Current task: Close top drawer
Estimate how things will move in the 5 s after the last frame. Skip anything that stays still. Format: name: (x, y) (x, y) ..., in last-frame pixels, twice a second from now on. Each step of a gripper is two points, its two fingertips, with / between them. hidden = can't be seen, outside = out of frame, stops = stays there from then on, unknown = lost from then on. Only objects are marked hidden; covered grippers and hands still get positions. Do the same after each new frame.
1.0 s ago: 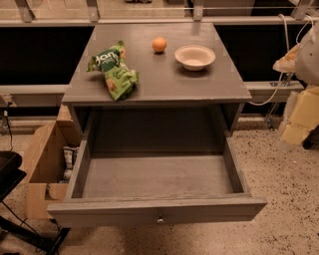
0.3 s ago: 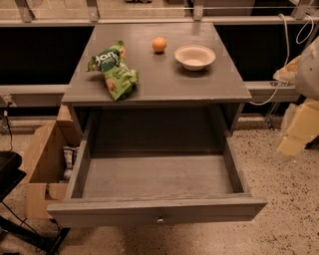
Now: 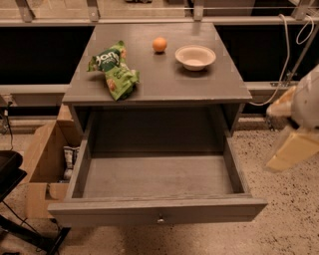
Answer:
gray wooden top drawer: (158, 163) (158, 163) (158, 163) (158, 163) (158, 163) (158, 162) (158, 158) (158, 149) (158, 144) (158, 139) (158, 133)
robot gripper with yellow fingers: (268, 112)/(267, 168) (254, 167)/(252, 191) (242, 212)/(242, 218) (229, 233)/(229, 240) (214, 236)/(214, 243) (204, 221)/(205, 228) (200, 214)/(201, 219) (196, 210)/(196, 215) (192, 203)/(192, 208) (188, 189)/(188, 193) (186, 179)/(187, 184)

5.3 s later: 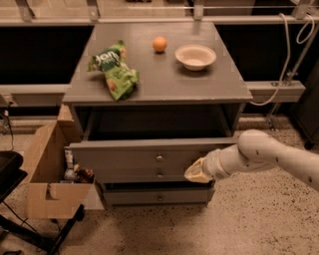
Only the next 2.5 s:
gray wooden top drawer: (158, 128) (157, 125) (157, 122) stops
robot gripper with yellow fingers: (185, 173)/(186, 177) (185, 165)/(186, 169) (185, 157)/(187, 160) (186, 155)/(188, 158) (189, 169)/(192, 173) (209, 164)/(212, 168)

